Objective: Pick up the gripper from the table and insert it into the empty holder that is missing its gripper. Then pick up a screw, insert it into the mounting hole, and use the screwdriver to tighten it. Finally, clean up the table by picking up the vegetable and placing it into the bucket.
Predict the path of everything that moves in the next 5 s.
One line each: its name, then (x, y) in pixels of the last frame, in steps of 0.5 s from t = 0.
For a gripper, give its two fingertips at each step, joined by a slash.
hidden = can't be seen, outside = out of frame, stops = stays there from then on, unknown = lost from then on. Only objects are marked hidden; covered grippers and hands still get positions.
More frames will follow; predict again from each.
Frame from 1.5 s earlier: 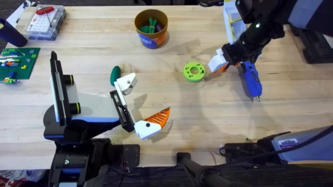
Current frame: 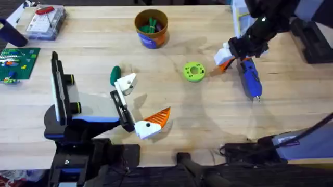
orange gripper finger: (227, 64) (227, 64) (227, 60) (230, 46) (220, 24) (209, 20) (192, 29) (181, 42) (175, 58) (169, 74) (165, 84)
robot's right gripper: (223, 64)/(242, 60) (225, 64)/(236, 62) (231, 63)/(231, 63) (236, 43)/(236, 43) (227, 28)/(227, 28) (215, 20)/(215, 20) (199, 36)/(199, 36) (190, 48)/(190, 48) (184, 69)/(184, 69) (180, 80)/(180, 80) (174, 85)/(174, 85)

